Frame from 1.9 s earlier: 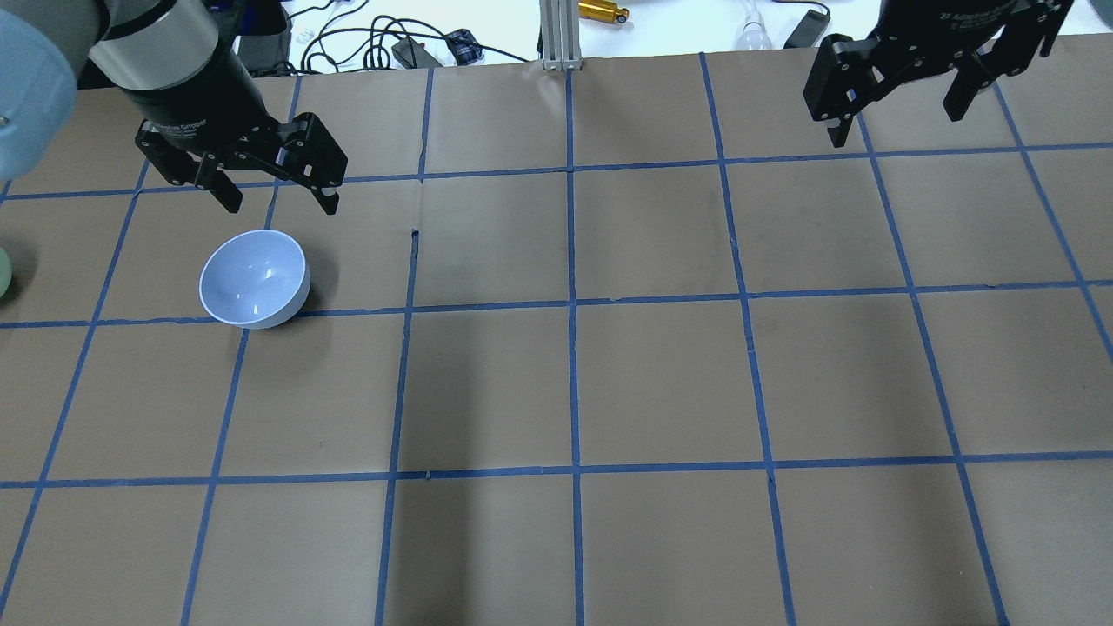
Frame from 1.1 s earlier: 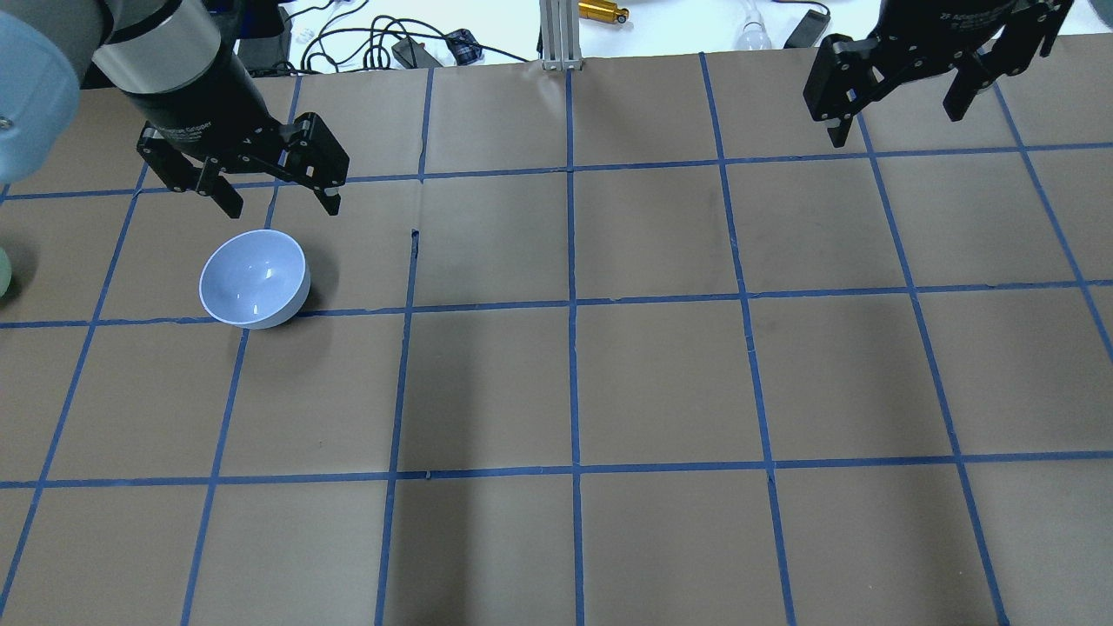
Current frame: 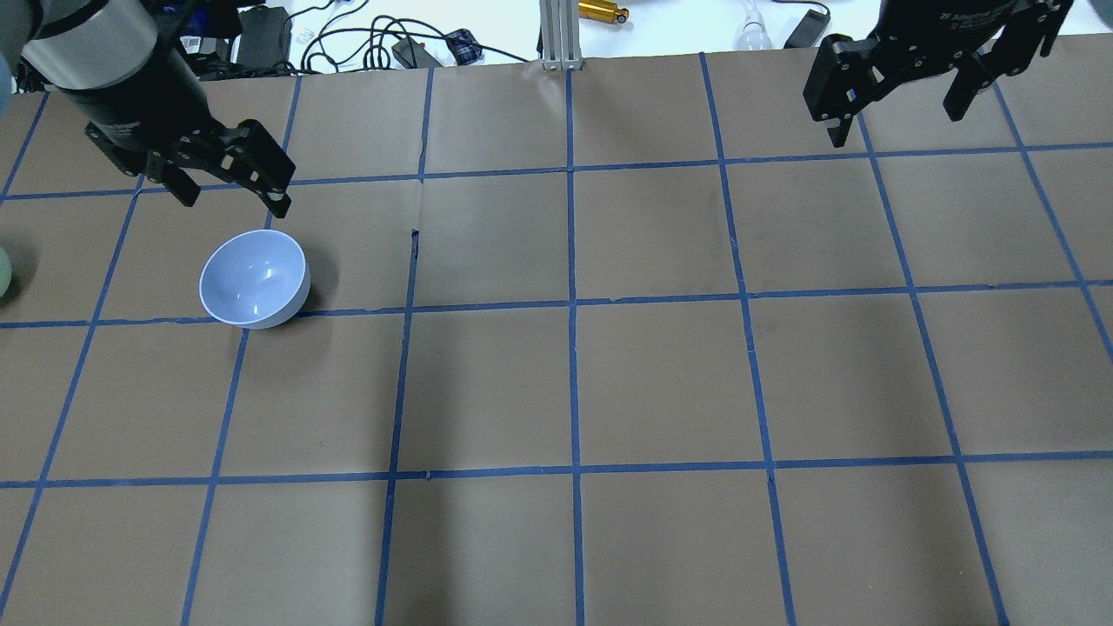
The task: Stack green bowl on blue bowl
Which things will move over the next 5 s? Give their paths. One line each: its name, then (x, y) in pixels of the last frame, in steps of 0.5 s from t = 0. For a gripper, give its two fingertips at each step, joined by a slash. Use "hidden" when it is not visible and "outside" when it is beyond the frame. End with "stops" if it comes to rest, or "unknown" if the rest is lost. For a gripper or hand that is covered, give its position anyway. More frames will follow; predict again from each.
left gripper: (188, 203)/(282, 216) (83, 222)/(158, 241) outside outside outside outside outside outside outside outside outside

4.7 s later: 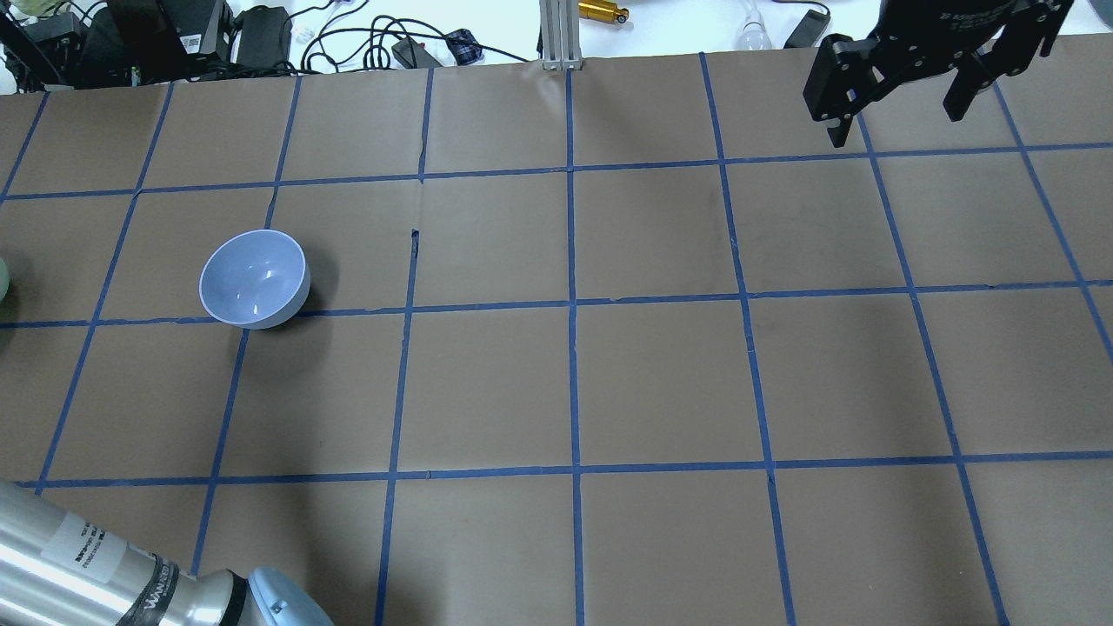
green bowl: (0, 278) (0, 278) (0, 278) (0, 271) (0, 248) (27, 226) (116, 232) (200, 247) (223, 256) (231, 263) (245, 277)
left gripper: outside outside outside outside outside (3, 250)/(19, 273) (82, 262)/(97, 285) (169, 279)/(183, 301) (194, 288)/(207, 309) (201, 281)/(207, 312) (207, 261)/(197, 320)

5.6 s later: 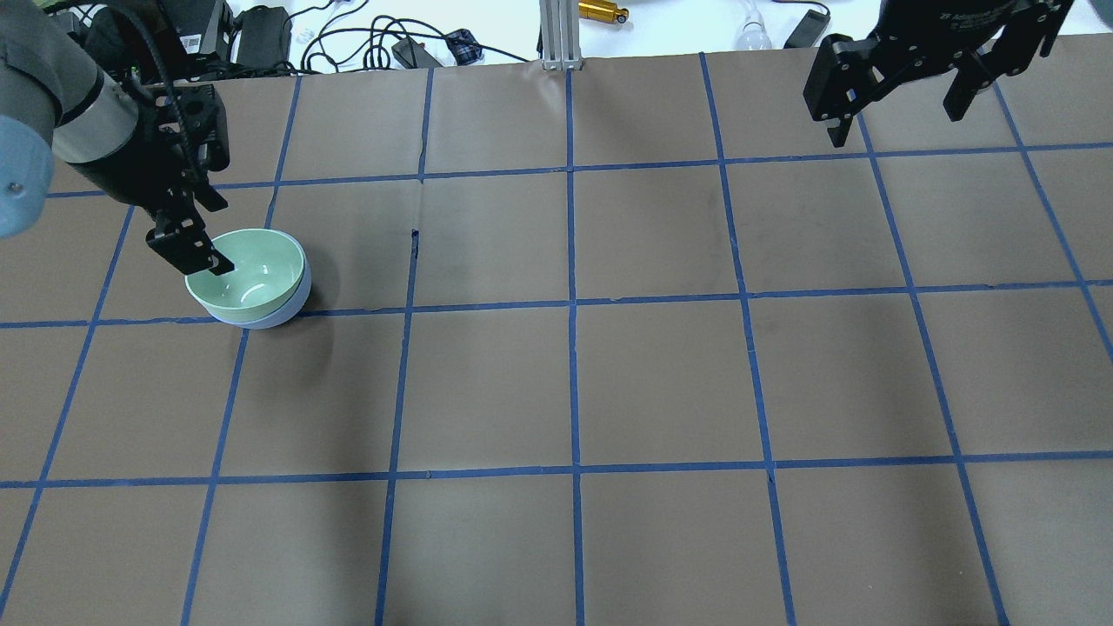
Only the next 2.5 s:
left gripper: (198, 247)/(228, 271) (222, 226)/(264, 255) (243, 207)/(301, 240) (246, 220)/(330, 242) (252, 232)/(343, 247) (246, 237)/(340, 246)

